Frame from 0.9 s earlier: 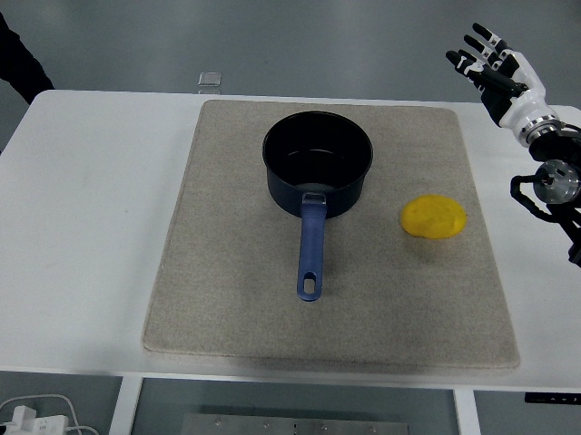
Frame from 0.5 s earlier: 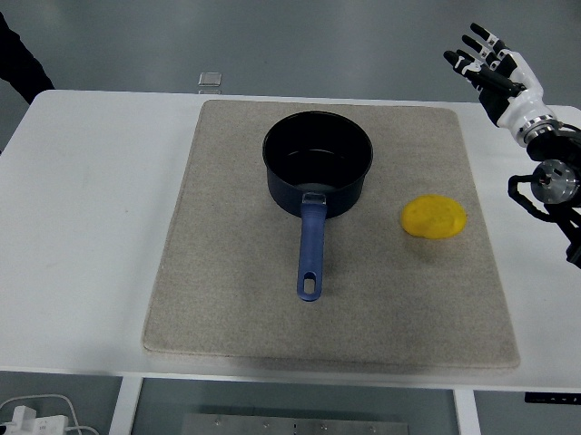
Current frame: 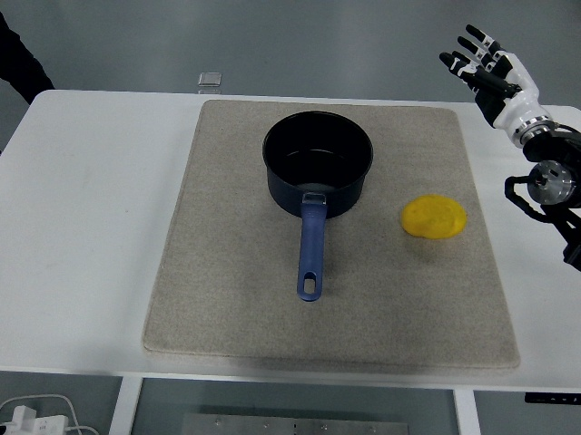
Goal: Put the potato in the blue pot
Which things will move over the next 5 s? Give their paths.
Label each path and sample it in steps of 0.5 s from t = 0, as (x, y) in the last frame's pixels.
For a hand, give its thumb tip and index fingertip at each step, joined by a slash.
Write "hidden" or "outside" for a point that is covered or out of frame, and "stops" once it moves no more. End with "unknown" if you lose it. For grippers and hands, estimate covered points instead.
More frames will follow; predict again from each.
yellow potato: (434, 217) (434, 217) (434, 217) (434, 217) (434, 217) (434, 217) (434, 217) (434, 217) (434, 216) (440, 180) (425, 145)
black and white robot hand: (441, 56)/(468, 27) (431, 61)/(456, 32) (462, 107)/(473, 65) (456, 177)/(454, 119) (438, 204)/(441, 142) (430, 218)/(434, 154) (424, 227)/(429, 165) (427, 236)/(431, 176) (427, 236)/(426, 192) (430, 198)/(432, 155) (415, 162)/(418, 118)

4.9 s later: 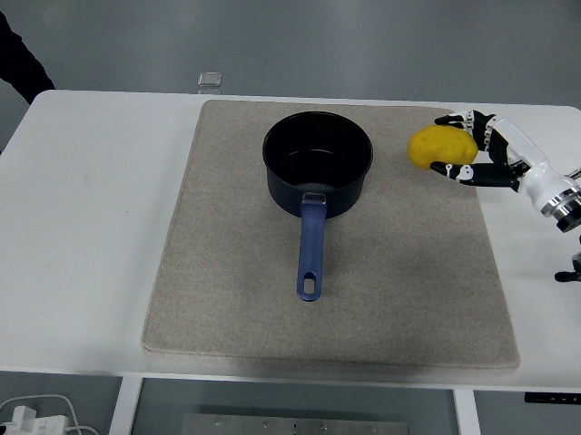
yellow potato: (442, 148) (376, 136) (327, 135) (306, 139) (302, 141) (300, 140) (302, 138) (306, 151) (320, 166) (329, 171) (329, 171)
black and white robot hand: (431, 165)/(436, 121) (367, 155)/(365, 109) (319, 153)/(314, 107) (299, 157)/(294, 113) (294, 158)/(290, 115) (292, 157)/(290, 109) (294, 156)/(293, 96) (297, 154)/(297, 93) (315, 133)/(323, 73) (367, 82)/(387, 45) (406, 46)/(433, 28)

